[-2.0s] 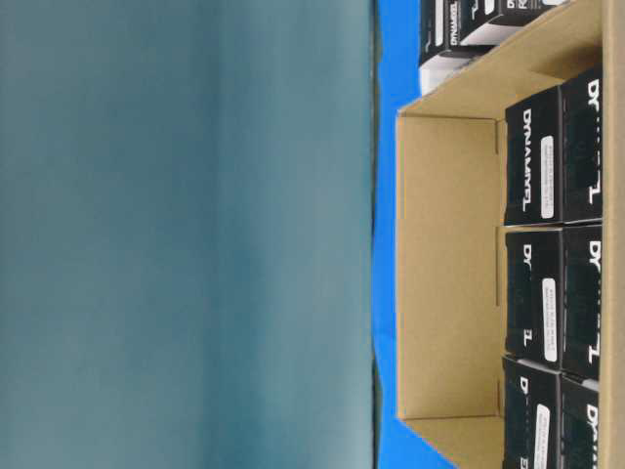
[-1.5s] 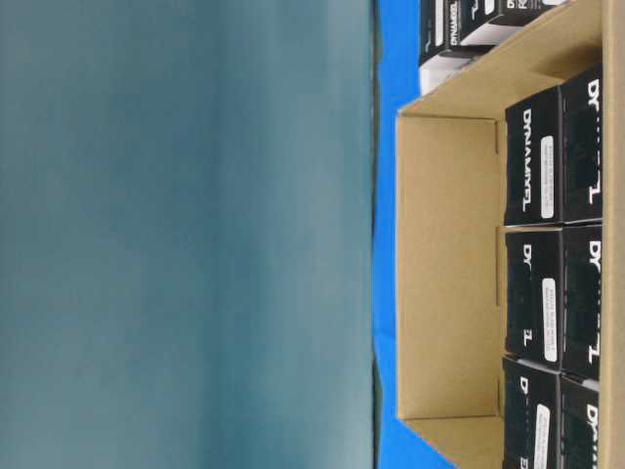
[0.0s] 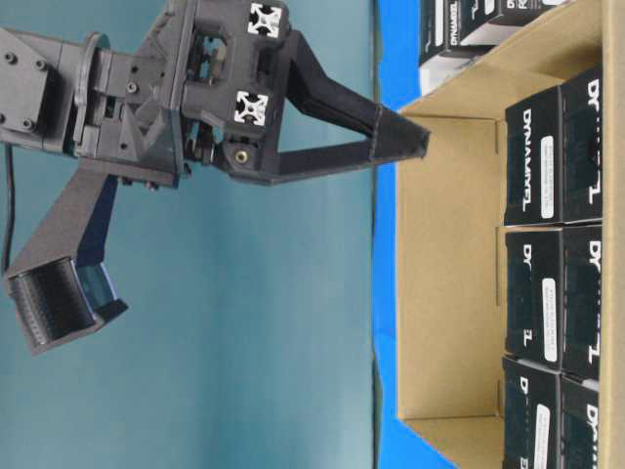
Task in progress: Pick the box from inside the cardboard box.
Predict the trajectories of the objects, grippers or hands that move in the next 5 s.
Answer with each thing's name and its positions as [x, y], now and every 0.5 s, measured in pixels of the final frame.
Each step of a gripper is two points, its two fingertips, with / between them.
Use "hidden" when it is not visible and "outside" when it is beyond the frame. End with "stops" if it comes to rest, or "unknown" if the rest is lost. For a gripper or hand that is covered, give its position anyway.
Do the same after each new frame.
black and white Dynamixel box: [573, 162] [573, 162] [573, 162] [565, 163] [549, 163] [539, 164] [541, 164] [536, 169] [356, 112] [214, 66] hidden
black robot gripper: [428, 143]/[421, 146] [481, 162]/[461, 169] [532, 168]/[500, 180] [560, 162]/[520, 176] [557, 165]/[518, 177] [554, 167]/[516, 179] [595, 168]/[550, 179] [581, 167]/[549, 176] [390, 105]/[370, 119] [239, 56]/[228, 74] outside

